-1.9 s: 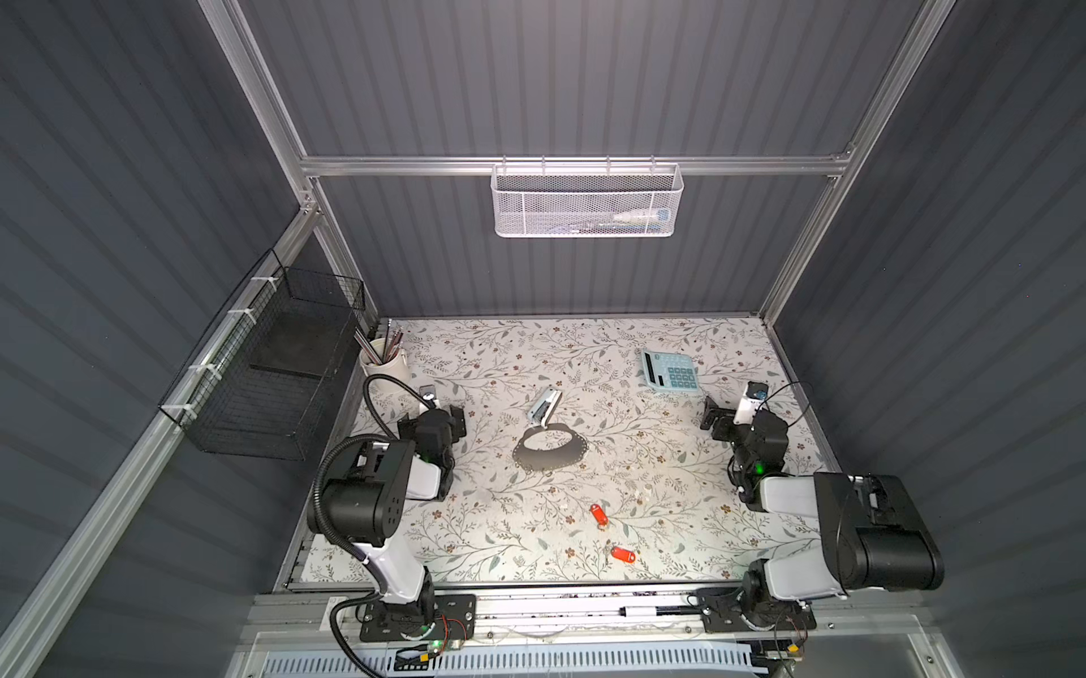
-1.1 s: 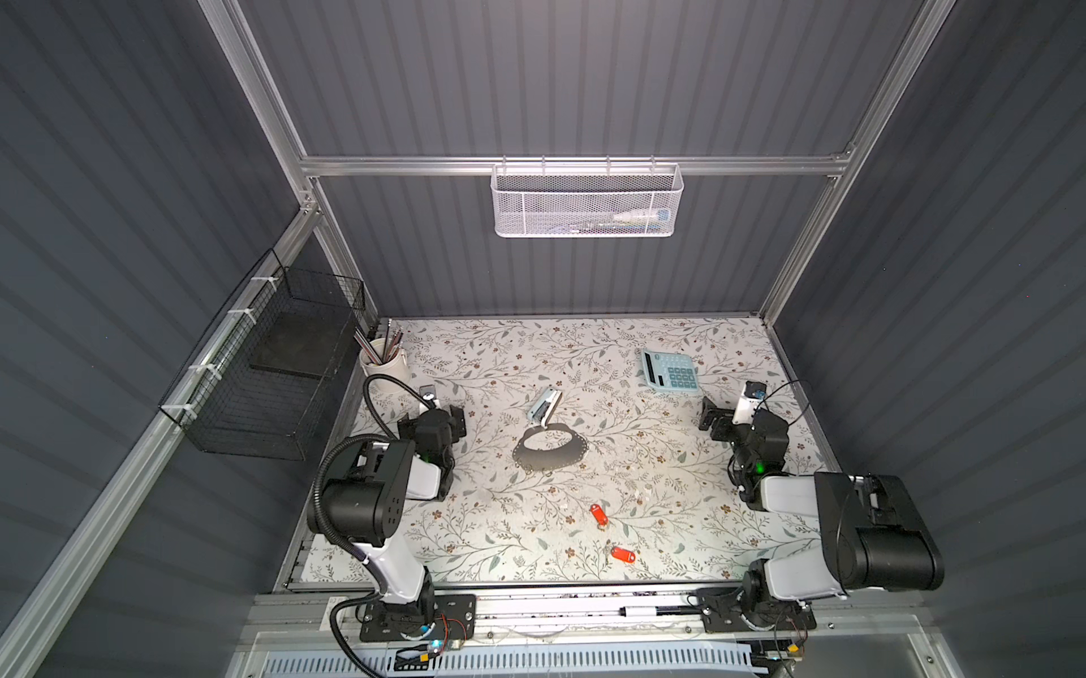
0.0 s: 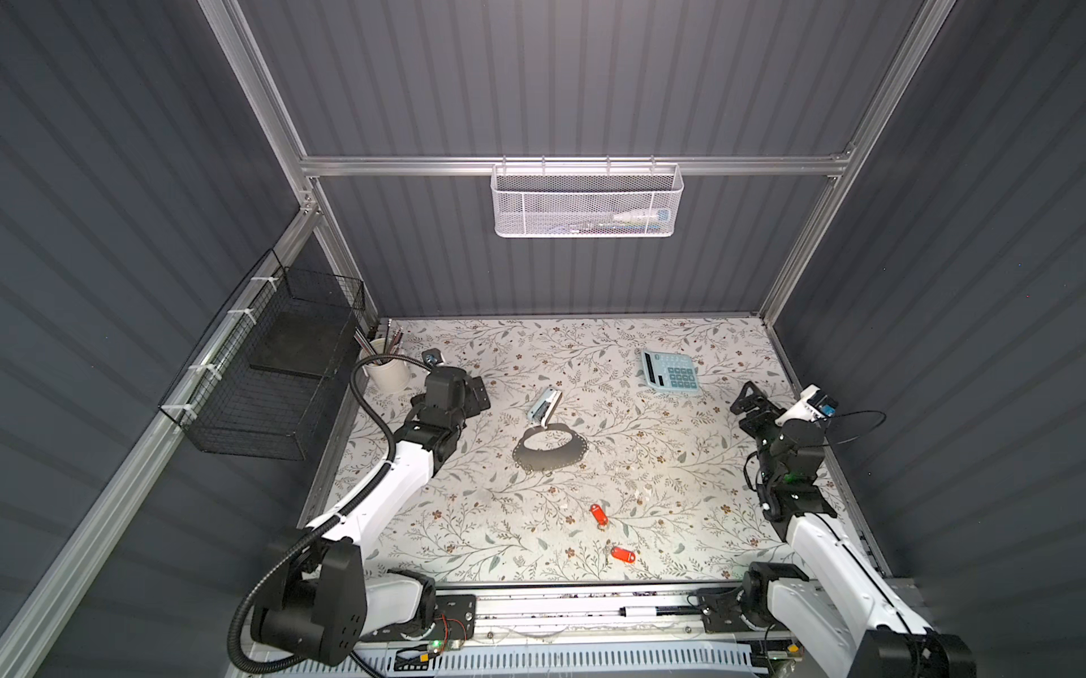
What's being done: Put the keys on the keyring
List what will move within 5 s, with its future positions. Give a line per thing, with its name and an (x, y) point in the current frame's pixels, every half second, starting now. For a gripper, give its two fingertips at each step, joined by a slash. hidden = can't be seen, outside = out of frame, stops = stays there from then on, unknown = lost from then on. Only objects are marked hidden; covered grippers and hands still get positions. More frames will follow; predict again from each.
grey metal keyring plate: (550, 447) (550, 447) (550, 447) (557, 446) (566, 443) (567, 442) stops
robot's left gripper: (435, 396)/(477, 383) (489, 446)/(518, 433) (505, 460)/(525, 450) (524, 465)/(539, 459) (549, 472)/(565, 466) (518, 456)/(544, 450) (490, 450)/(531, 441) (484, 454)/(525, 446) (484, 454)/(525, 446) (480, 456)/(522, 447) (474, 435)/(519, 432)
robot's right gripper: (748, 383)/(780, 408) (627, 422)/(652, 423) (599, 450)/(621, 446) (600, 451)/(623, 447) (602, 453)/(625, 449) (587, 455)/(606, 450) (549, 455)/(564, 452) (544, 461)/(554, 458) (546, 464)/(552, 463) (549, 463)/(549, 463) (572, 449)/(573, 448)

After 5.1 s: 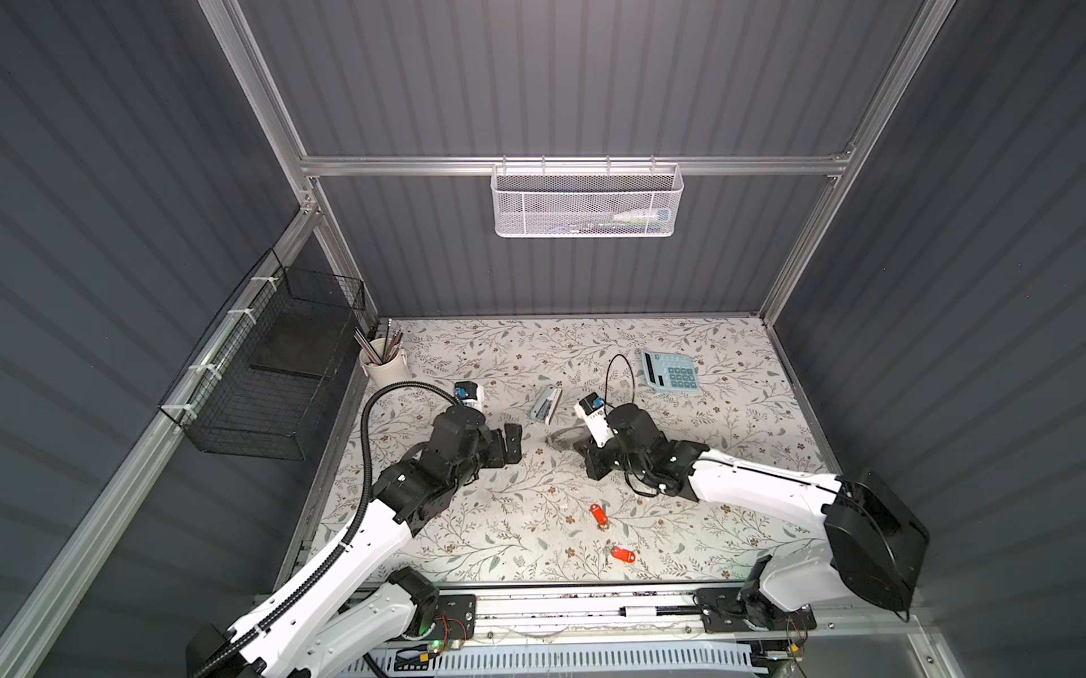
grey metal keyring plate: (577, 441) (596, 436) (593, 438) (600, 438) (599, 441) (594, 446) (602, 442) (597, 441) (601, 435) (605, 439) (607, 445)
robot's left gripper: (475, 431)/(520, 429) (506, 415)/(542, 418) (553, 402)/(577, 411) (574, 394)/(587, 406) (588, 400)/(594, 408) (596, 403)/(598, 406) (602, 409)/(602, 409) (596, 412)/(597, 413) (602, 400)/(602, 401) (607, 413)/(607, 414) (609, 422)/(609, 422)
robot's right gripper: (575, 445)/(576, 445) (604, 405)/(604, 404) (612, 400)/(613, 399) (613, 406)/(613, 405) (607, 409)/(607, 408) (608, 408)/(608, 407) (608, 408)/(608, 408) (622, 412)/(624, 401) (629, 414)/(632, 399) (620, 418)/(622, 409) (612, 423)/(612, 419)

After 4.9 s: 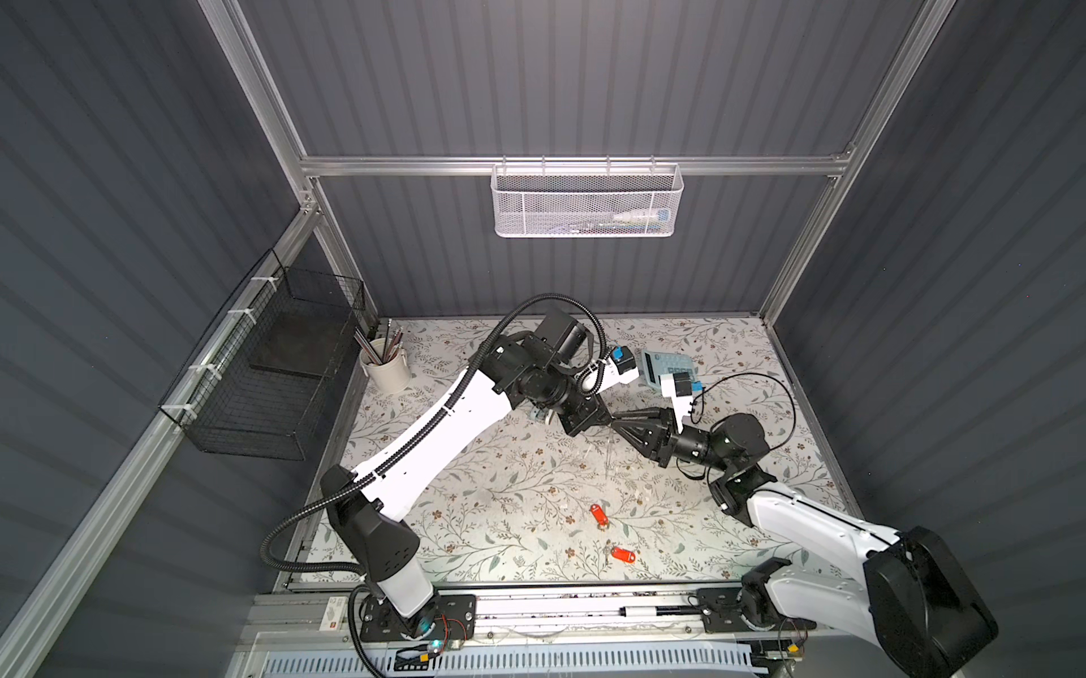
grey metal keyring plate: (608, 444) (606, 446) (606, 446) (604, 445) (608, 443) (611, 446) (601, 450) (595, 447) (598, 450) (602, 452) (597, 463)
robot's left gripper: (609, 422)/(610, 423) (608, 416)/(610, 420) (569, 398)/(585, 415) (596, 412)/(605, 421) (608, 416)/(610, 418) (607, 415)/(608, 416) (598, 422)/(599, 422) (596, 420)/(597, 421) (590, 420)/(591, 421) (585, 425)/(585, 426) (593, 439)/(593, 439)
robot's right gripper: (612, 424)/(613, 417) (613, 421)/(613, 420) (613, 419)/(613, 419) (613, 415)/(613, 415) (613, 415)/(613, 415) (613, 415)/(613, 415) (620, 420)/(619, 410) (627, 426)/(631, 409) (623, 430)/(632, 412) (629, 428)/(647, 417) (639, 452)/(661, 448)

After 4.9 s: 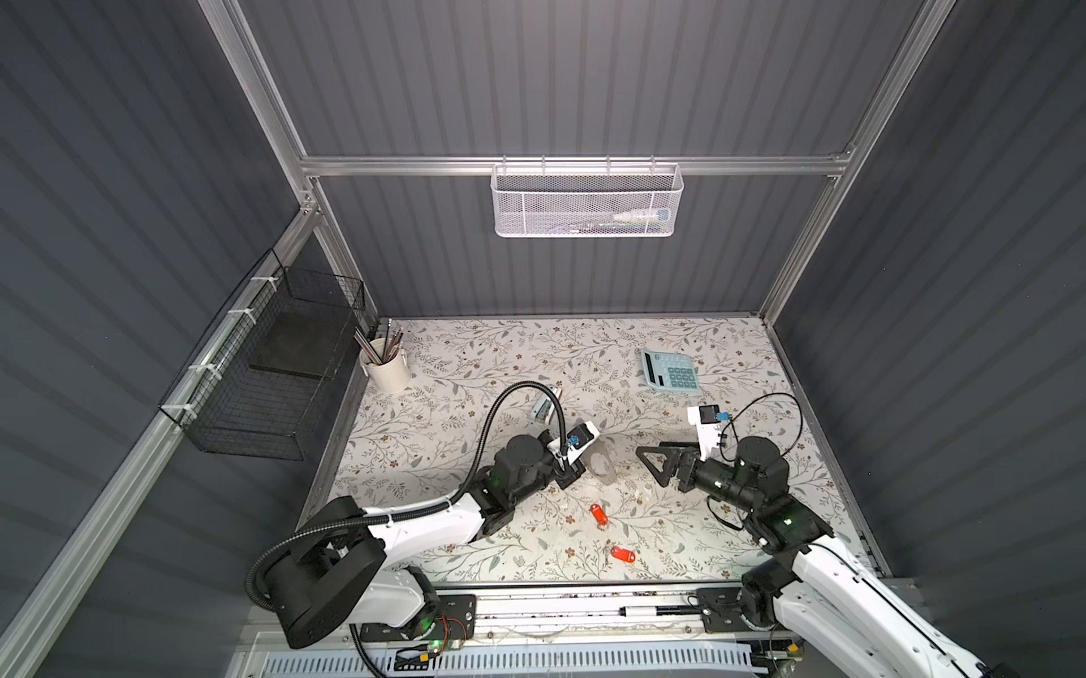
grey metal keyring plate: (597, 463) (596, 468) (597, 468) (586, 462) (571, 459) (556, 461) stops
robot's left gripper: (591, 437)/(591, 438) (602, 445)/(602, 446) (605, 447)/(605, 448) (596, 441)/(597, 442) (557, 424)/(557, 425) (544, 433)/(545, 433) (538, 444)/(538, 444) stops
robot's right gripper: (638, 449)/(660, 445) (634, 460)/(658, 462) (630, 462)/(654, 464) (630, 468)/(649, 468) (612, 497)/(630, 493) (592, 519)/(610, 514) (592, 525)/(607, 521) (596, 524)/(604, 521) (613, 516)/(614, 516) (604, 508)/(618, 503) (596, 512)/(608, 507)

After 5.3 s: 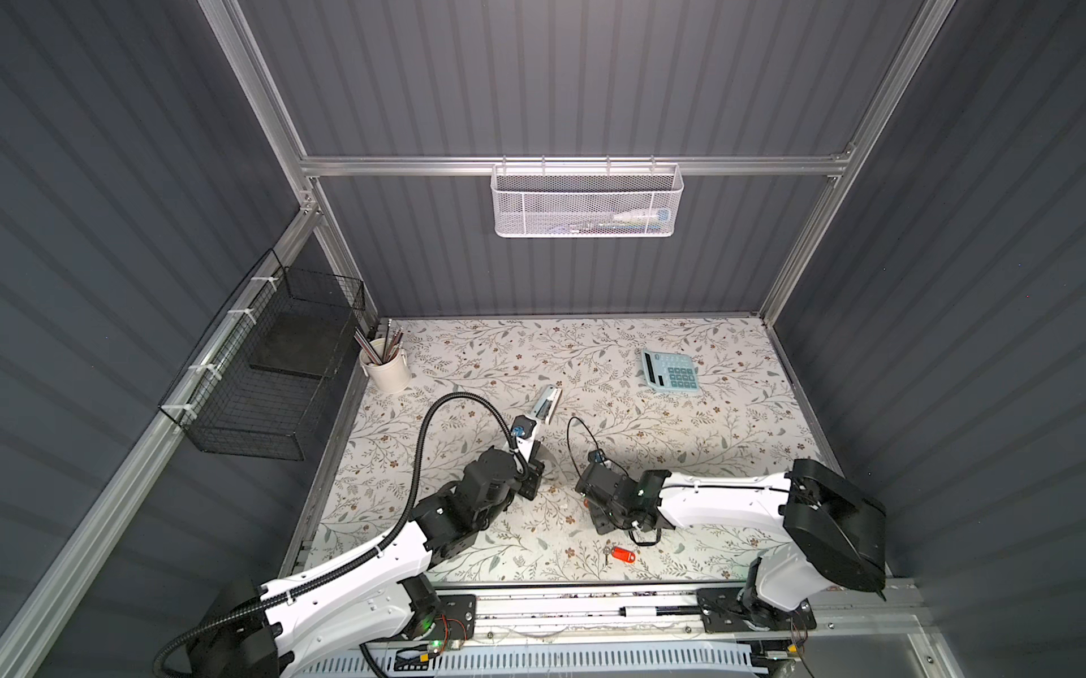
grey metal keyring plate: (550, 466) (551, 467) (555, 468) (558, 468) (559, 468) (559, 468) (561, 468) (568, 469) (587, 470) (598, 473) (609, 474)
key with red tag: hidden (599, 503) (616, 497) (614, 498) (614, 498) (613, 498) (613, 495) (614, 476) (615, 450) stops
robot's left gripper: (538, 444)/(538, 444) (538, 444)/(539, 445) (542, 444)/(542, 444) (545, 444)/(546, 444) (548, 443)/(549, 444) (548, 443)/(549, 444) (549, 444)/(550, 445) (555, 444)/(556, 445) (588, 446)/(589, 447) (600, 443)/(600, 444) (605, 445)/(606, 445)
robot's right gripper: (600, 509)/(608, 506) (608, 503)/(609, 503) (627, 497)/(627, 497) (625, 499)/(628, 499) (621, 500)/(633, 502) (622, 502)/(626, 503) (627, 500)/(628, 500) (625, 475)/(625, 475) (623, 447)/(623, 446) stops

